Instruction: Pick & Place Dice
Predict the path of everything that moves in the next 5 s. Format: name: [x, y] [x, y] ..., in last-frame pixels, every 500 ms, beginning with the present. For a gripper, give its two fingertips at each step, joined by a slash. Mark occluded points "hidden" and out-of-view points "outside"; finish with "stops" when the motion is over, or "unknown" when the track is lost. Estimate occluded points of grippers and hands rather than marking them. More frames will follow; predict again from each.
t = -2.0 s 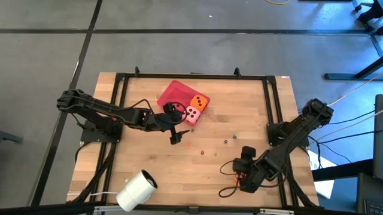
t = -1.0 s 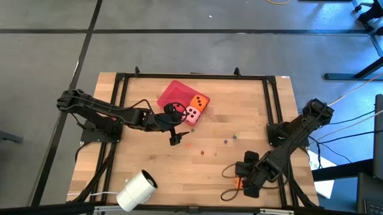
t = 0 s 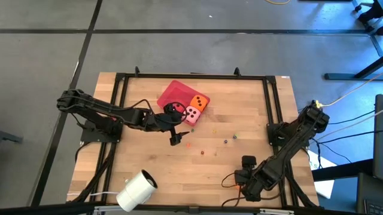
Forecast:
large orange foam die: [242, 182] [236, 167] [223, 133] [205, 99] [190, 83] [187, 89] [187, 91] [188, 91] [189, 92] stops
robot's left gripper: [186, 120]/[189, 137] [186, 120]/[189, 137] [179, 102]/[186, 118] [156, 85]/[167, 99] [158, 87]/[168, 100] [163, 84]/[174, 97] [162, 72]/[174, 84] [165, 72]/[176, 83] [182, 80]/[189, 92] [178, 78]/[186, 88] [180, 74]/[189, 84]
robot's right gripper: [244, 187]/[243, 170] [241, 185]/[240, 169] [221, 152]/[219, 137] [211, 108]/[208, 94] [186, 88]/[191, 76] [186, 97]/[191, 85] stops

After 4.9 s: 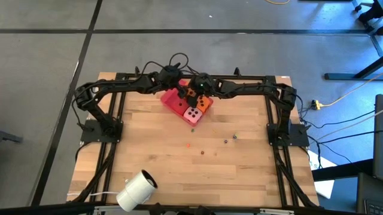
red plastic tray: [187, 102] [191, 105] [194, 107] stops
large pink foam die: [193, 115] [196, 118] [200, 120] stops
large orange foam die: [202, 104] [205, 106] [208, 107] stops
large red foam die: [180, 106] [184, 108] [187, 110] stops
robot's left gripper: [180, 74]/[189, 85] [181, 77]/[189, 88] [183, 78]/[191, 88] [184, 81]/[191, 91] [183, 81]/[190, 91] [183, 77]/[190, 89] [182, 81]/[191, 94] [181, 83]/[191, 96] [174, 81]/[185, 96] [179, 101]/[187, 116] [182, 103]/[192, 114]

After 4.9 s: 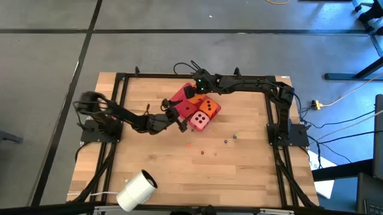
robot's left gripper: [184, 105]/[193, 118] [186, 100]/[195, 112] [187, 96]/[195, 107] [185, 97]/[194, 107] [184, 96]/[193, 106] [184, 96]/[193, 106] [184, 95]/[193, 104] [180, 90]/[190, 100] stops
robot's right gripper: [185, 90]/[196, 86] [184, 92]/[195, 87] [184, 91]/[195, 87] [184, 91]/[194, 86] [180, 91]/[189, 85] [189, 90]/[201, 83] [189, 90]/[200, 81] [194, 95]/[204, 85] [197, 95]/[208, 86] [200, 99]/[211, 90] [203, 94]/[214, 83]

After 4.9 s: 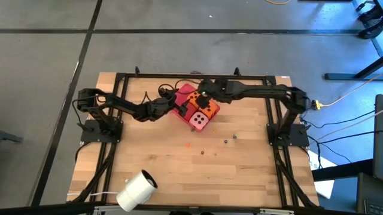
robot's left gripper: [180, 91]/[190, 100] [182, 92]/[191, 103] [184, 106]/[190, 121] [186, 117]/[189, 133] [186, 117]/[189, 132] [187, 138]/[185, 153] [189, 146]/[187, 158] [189, 145]/[188, 154] [189, 146]/[188, 151] stops
robot's right gripper: [202, 95]/[212, 85] [220, 94]/[233, 84] [232, 106]/[246, 97] [228, 111]/[240, 100] [221, 113]/[233, 102] [219, 118]/[229, 105] stops

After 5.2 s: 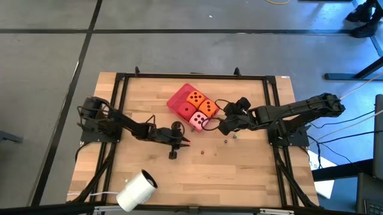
small orange die: [189, 143] [181, 111] [177, 104] [175, 103] [174, 103] [176, 101] [177, 102] [177, 102] hidden hidden hidden
robot's left gripper: [190, 145]/[190, 148] [183, 112]/[184, 115] [174, 99]/[176, 101] [174, 100]/[176, 102] [173, 102]/[175, 104] [176, 101]/[178, 103] [176, 101]/[178, 104] [176, 100]/[178, 104] [177, 99]/[179, 103] [176, 104]/[177, 107] [177, 103]/[178, 106]
robot's right gripper: [218, 118]/[229, 106] [218, 118]/[229, 106] [218, 118]/[229, 106] [218, 118]/[229, 106] [218, 118]/[229, 106] [218, 118]/[229, 105] [218, 118]/[229, 105] [218, 118]/[229, 105] [220, 118]/[230, 105] [233, 107]/[245, 95] [224, 123]/[230, 109]

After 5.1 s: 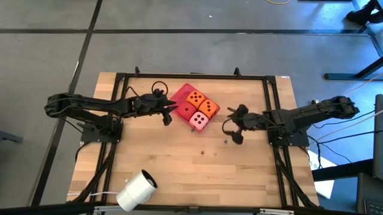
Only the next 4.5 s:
robot's right gripper: [224, 131]/[227, 117] [220, 133]/[223, 119] [219, 131]/[223, 118] [219, 131]/[223, 120] [215, 132]/[218, 125] [214, 134]/[217, 127] [213, 133]/[216, 127] [214, 131]/[216, 127] [206, 131]/[207, 130] [207, 135]/[208, 131]

